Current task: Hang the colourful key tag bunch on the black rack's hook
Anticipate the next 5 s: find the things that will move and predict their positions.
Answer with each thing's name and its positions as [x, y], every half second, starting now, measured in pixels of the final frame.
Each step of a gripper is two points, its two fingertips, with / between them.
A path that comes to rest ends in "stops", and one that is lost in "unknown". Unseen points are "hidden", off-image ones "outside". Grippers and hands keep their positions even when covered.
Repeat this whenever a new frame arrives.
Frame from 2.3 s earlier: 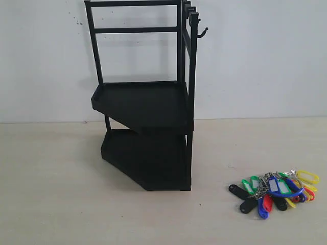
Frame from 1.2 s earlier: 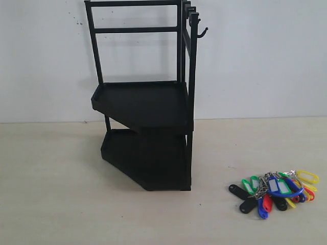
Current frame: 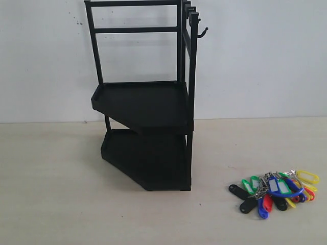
colourful key tag bunch: [274, 192] [274, 192] [274, 192] [274, 192] [274, 192] [271, 190] [267, 188] [267, 179] [271, 173] [267, 182] [265, 189]
robot's right gripper: outside outside outside [312, 179]/[312, 179] [307, 215]/[303, 185] [297, 210]/[293, 181] [293, 206]/[291, 188] [291, 181]/[291, 178] [288, 168]/[289, 165] [287, 189]/[288, 185] [287, 193]/[288, 189]

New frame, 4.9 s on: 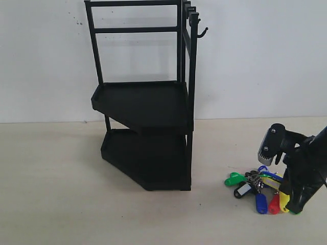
colourful key tag bunch: [265, 189] [264, 189] [264, 189] [261, 180] [257, 165] [252, 150] [266, 114] [276, 88] [271, 91] [267, 82] [239, 77]
robot's right gripper: [287, 193]/[288, 189] [286, 193]/[287, 189] [285, 196]/[289, 186] [283, 199]/[286, 192] [284, 193]/[285, 190] [263, 150]/[265, 150] [291, 47]/[293, 47] [297, 44]/[300, 44] [284, 44]/[287, 44] [286, 47]/[288, 46] [249, 36]/[252, 35]

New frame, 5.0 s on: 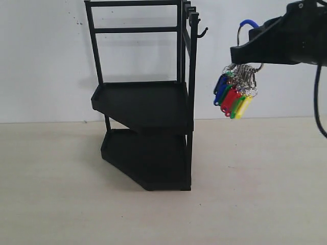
colourful key tag bunch: [239, 77] [219, 69] [207, 76] [197, 81] stops
robot's right gripper: [249, 36]/[252, 35] [221, 32]/[224, 31] [206, 40]/[208, 39] [200, 46]/[207, 43] [206, 2]/outside [314, 23]/[315, 23] [324, 165]/[324, 165] outside outside outside outside

